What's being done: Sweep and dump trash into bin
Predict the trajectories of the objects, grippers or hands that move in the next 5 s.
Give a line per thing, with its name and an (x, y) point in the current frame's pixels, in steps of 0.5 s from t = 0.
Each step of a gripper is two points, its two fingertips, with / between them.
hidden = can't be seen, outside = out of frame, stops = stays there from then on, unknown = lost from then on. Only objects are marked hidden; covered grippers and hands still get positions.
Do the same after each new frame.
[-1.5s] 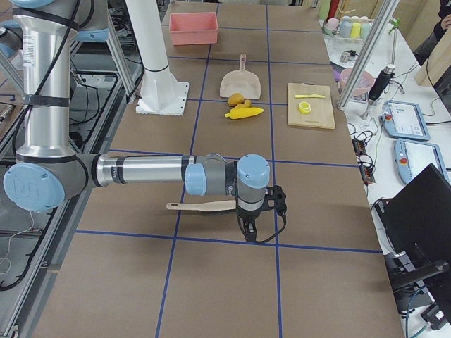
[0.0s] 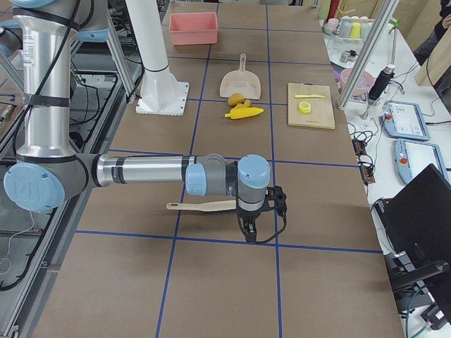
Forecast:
robot's left gripper: outside/(234, 4) outside/(235, 4) outside/(236, 4) outside/(236, 3) outside/(237, 3) outside/(237, 1) outside/(242, 2) (255, 19)/(244, 23) (250, 38)/(236, 40) (247, 46)/(233, 47) (245, 46)/(231, 47)
robot's right gripper: (244, 214)/(249, 238) (244, 215)/(248, 240) (248, 211)/(253, 235) (243, 205)/(246, 229) (221, 196)/(223, 220) (209, 196)/(210, 218) (204, 193)/(206, 213) (199, 197)/(201, 217) (197, 195)/(198, 216) (192, 198)/(193, 218) (188, 201)/(189, 220)

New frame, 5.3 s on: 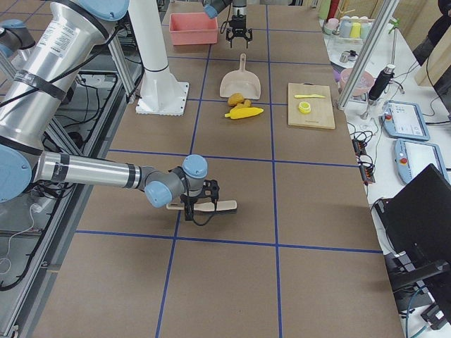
beige hand brush: (203, 207) (203, 205) (204, 202) (219, 185) (233, 168) (245, 151) (240, 139) (236, 127) (232, 119) (227, 112) (227, 106)
robot's left gripper: (246, 50)/(231, 50) (248, 57)/(234, 56) (250, 60)/(236, 60) (250, 63)/(236, 63) (244, 69)/(230, 68) (243, 71)/(229, 70) (244, 70)/(230, 70) stops
robot's right gripper: (187, 201)/(188, 218) (186, 204)/(186, 213) (187, 203)/(187, 208) (194, 191)/(195, 197) (213, 175)/(214, 180) (229, 153)/(230, 158) (226, 131)/(227, 136) (219, 125)/(219, 128) (221, 119)/(221, 123) (212, 113)/(213, 116) (212, 108)/(213, 111)

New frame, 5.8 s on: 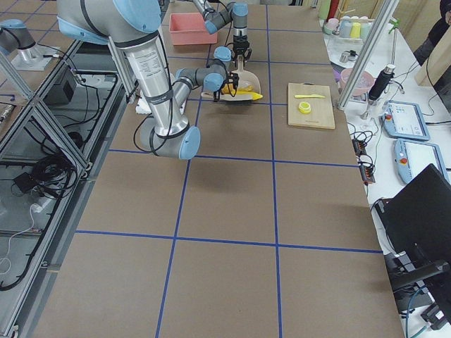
beige hand brush: (228, 97) (225, 93) (224, 91) (224, 89) (230, 91) (235, 95) (234, 115) (233, 136) (231, 157) (222, 183) (216, 197)
beige dustpan: (240, 81) (240, 81) (241, 81) (242, 80) (242, 80) (242, 79) (243, 73) (243, 67) (244, 59) (248, 40) (247, 22)
yellow toy corn cob: (245, 96) (243, 91) (244, 88) (246, 87) (246, 89) (247, 89) (247, 82) (248, 75) (249, 66) (254, 43) (254, 25)
brown toy potato: (229, 89) (230, 84) (232, 82) (234, 80) hidden hidden hidden hidden (233, 60) (237, 40) (238, 22)
tan toy ginger root: (245, 89) (247, 86) (247, 85) (246, 83) (248, 84) (250, 84) (251, 77) (251, 70) (252, 61) (254, 39) (252, 20)
robot's left gripper: (241, 69)/(237, 69) (240, 69)/(238, 69) (239, 69)/(238, 69) (238, 69)/(238, 69) (238, 69)/(238, 69) (238, 68)/(238, 68) (238, 67)/(238, 67) (238, 64)/(238, 64) (235, 48)/(235, 48) (234, 30)/(234, 30) (231, 17)/(230, 17)
robot's right gripper: (214, 98)/(214, 102) (212, 93)/(212, 97) (209, 90)/(209, 93) (210, 89)/(210, 93) (216, 90)/(216, 94) (220, 90)/(219, 94) (223, 101)/(223, 105) (219, 128)/(220, 133) (215, 158)/(214, 163) (203, 186)/(203, 192) (199, 195)/(199, 200)

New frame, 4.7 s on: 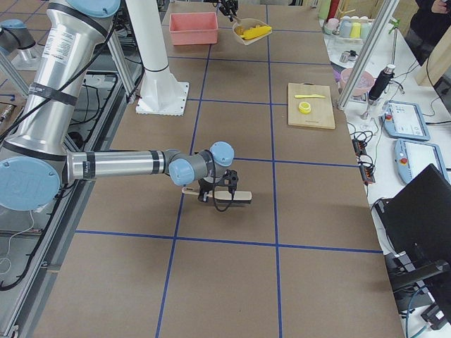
beige dustpan: (250, 30) (245, 15) (228, 13) (211, 11) (200, 9) (197, 8) (193, 7) (198, 5) (205, 3) (212, 2) (217, 12)
yellow toy corn cob: (256, 32) (252, 17) (234, 15) (215, 13) (205, 15) (204, 22) (203, 29) stops
brown toy potato: (240, 30) (236, 15) (219, 11) (201, 9) (190, 11) (187, 19) (185, 28) (183, 30) stops
tan toy ginger root: (254, 28) (250, 13) (232, 10) (214, 7) (204, 6) hidden hidden hidden hidden hidden hidden
robot's left gripper: (233, 24)/(233, 24) (227, 10)/(227, 10) (211, 0)/(211, 0) outside outside outside outside outside outside outside outside
robot's right gripper: (201, 193)/(200, 198) (198, 195)/(198, 200) (196, 195)/(195, 200) (196, 193)/(195, 204) (197, 188)/(196, 206) (209, 183)/(208, 202) (230, 179)/(228, 199) (245, 175)/(243, 197) (263, 170)/(257, 192) (258, 186)/(252, 209) (251, 201)/(242, 224)

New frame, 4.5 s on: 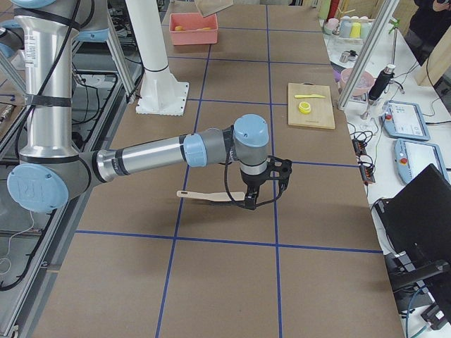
beige dustpan: (212, 1) (216, 12) (220, 22) (225, 32) (229, 45) (233, 57) (236, 67) (237, 70) (238, 73) stops
robot's left gripper: outside outside (220, 6)/(220, 6) (221, 22)/(220, 22) (221, 39)/(220, 39) (231, 49)/(231, 49) (235, 53)/(234, 53) (237, 57)/(237, 57) (239, 59)/(239, 59) stops
robot's right gripper: (259, 184)/(253, 207) (251, 201)/(242, 224) (252, 206)/(243, 228) (245, 211)/(243, 235) (245, 208)/(245, 232) (246, 207)/(245, 231) (244, 209)/(243, 233) stops

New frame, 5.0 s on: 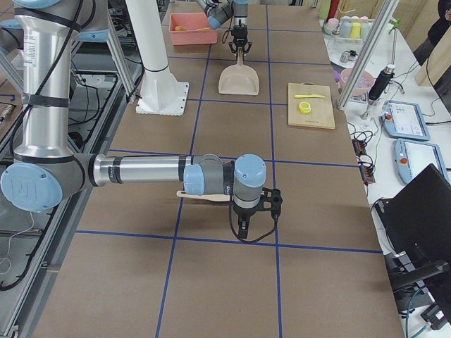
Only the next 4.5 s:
robot's left gripper: (240, 63)/(239, 63) (244, 61)/(234, 61) (257, 46)/(243, 48) (262, 19)/(253, 24) outside/(247, 1) outside outside outside outside outside

